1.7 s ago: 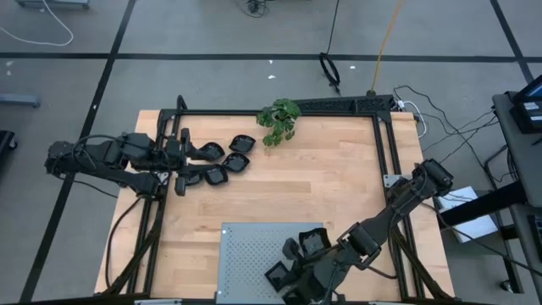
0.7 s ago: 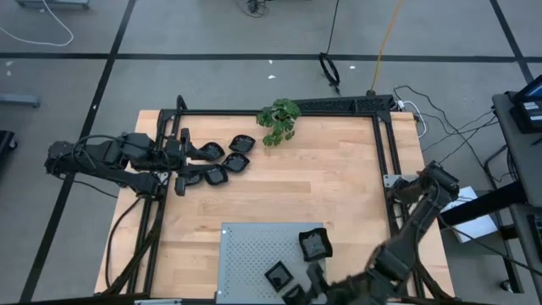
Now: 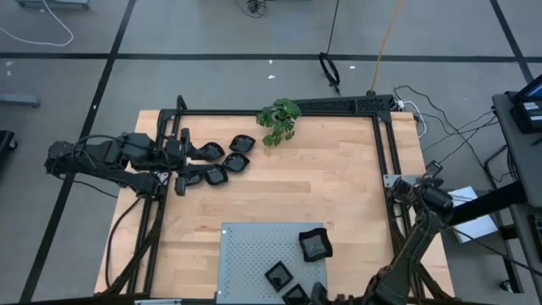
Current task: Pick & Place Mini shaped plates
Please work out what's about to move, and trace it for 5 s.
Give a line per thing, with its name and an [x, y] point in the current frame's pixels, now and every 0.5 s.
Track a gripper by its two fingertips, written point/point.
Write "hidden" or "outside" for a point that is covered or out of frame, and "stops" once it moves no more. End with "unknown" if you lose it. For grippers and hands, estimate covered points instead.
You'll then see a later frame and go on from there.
small black square plate: [296, 297] [296, 297] [295, 297] [297, 301] [287, 292] [276, 284] [279, 280] stops
robot's right gripper: outside outside outside/[301, 303] outside outside [285, 289]/[285, 289] [287, 284]/[287, 284] [287, 284]/[285, 282] [290, 286]/[285, 279] [306, 278]/[302, 269] [335, 229]/[333, 220]

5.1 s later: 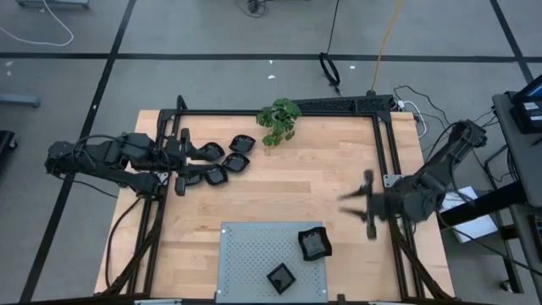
robot's left gripper: [216, 158]/[216, 166] [216, 158]/[216, 166] [218, 157]/[217, 165] [218, 158]/[217, 166] [218, 150]/[219, 158] [210, 141]/[219, 151] [194, 137]/[206, 143] [202, 146]/[212, 152] [200, 146]/[210, 151] stops
robot's right gripper: [337, 210]/[337, 201] [347, 178]/[349, 170] [345, 183]/[346, 176] [342, 183]/[343, 176] [343, 192]/[343, 185] [343, 186]/[344, 179] stops

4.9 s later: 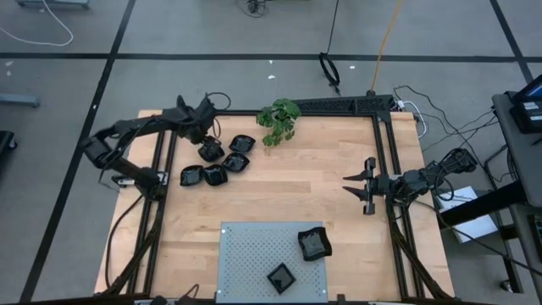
black leaf-shaped plate: [211, 152] [210, 151] [209, 151] [210, 152] [213, 150] [228, 156] [228, 212] [238, 238] [240, 243] stops
robot's left gripper: [199, 140]/[208, 146] [198, 146]/[207, 152] [198, 148]/[205, 152] [201, 149]/[202, 150] [206, 146]/[207, 147] [222, 151]/[222, 151] [234, 199]/[233, 199] [244, 229]/[244, 230] [247, 230]/[245, 233] [246, 211]/[244, 219] [214, 174]/[219, 181]

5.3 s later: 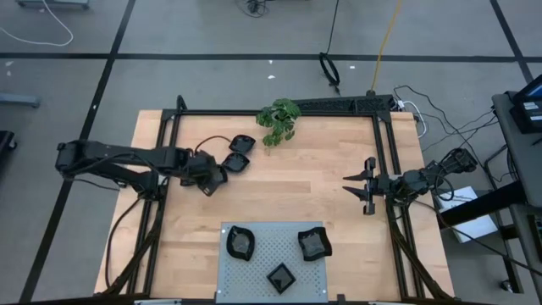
black wavy rectangular plate: [192, 175] [192, 175] [192, 176] [192, 177] [192, 177] [198, 174] [214, 173] [235, 201] [243, 243] stops
robot's left gripper: [201, 176]/[208, 182] [190, 180]/[198, 185] [190, 181]/[198, 186] [191, 182]/[196, 186] [194, 184]/[195, 185] [209, 175]/[209, 175] [226, 171]/[226, 171] [232, 206]/[232, 207] [238, 252]/[238, 253] [239, 250]/[239, 252] [238, 239]/[238, 241]

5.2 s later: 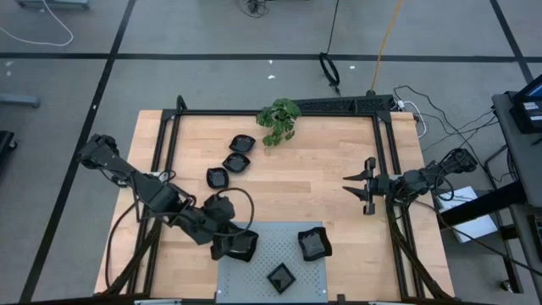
robot's left gripper: [239, 231]/[240, 233] [243, 226]/[243, 240] [242, 223]/[243, 232] [238, 219]/[239, 223] [234, 223]/[234, 224] [225, 239]/[225, 241] [227, 249]/[227, 251] [241, 258]/[241, 260] [236, 265]/[236, 267] [241, 254]/[241, 256] [254, 245]/[254, 247]

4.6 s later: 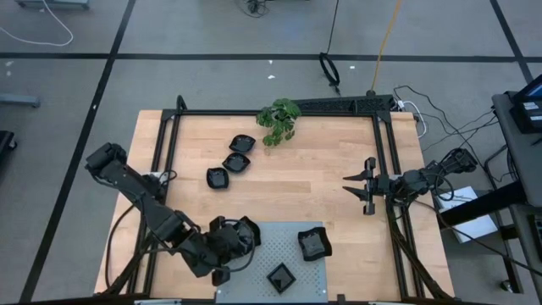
robot's left gripper: [243, 253]/[243, 255] [258, 239]/[258, 241] [256, 206]/[257, 209] [245, 215]/[246, 217] [237, 223]/[237, 225] [243, 237]/[243, 241] [241, 257]/[238, 270] [235, 242]/[231, 254] [238, 238]/[234, 250] [236, 246]/[236, 248] [238, 251]/[238, 252]

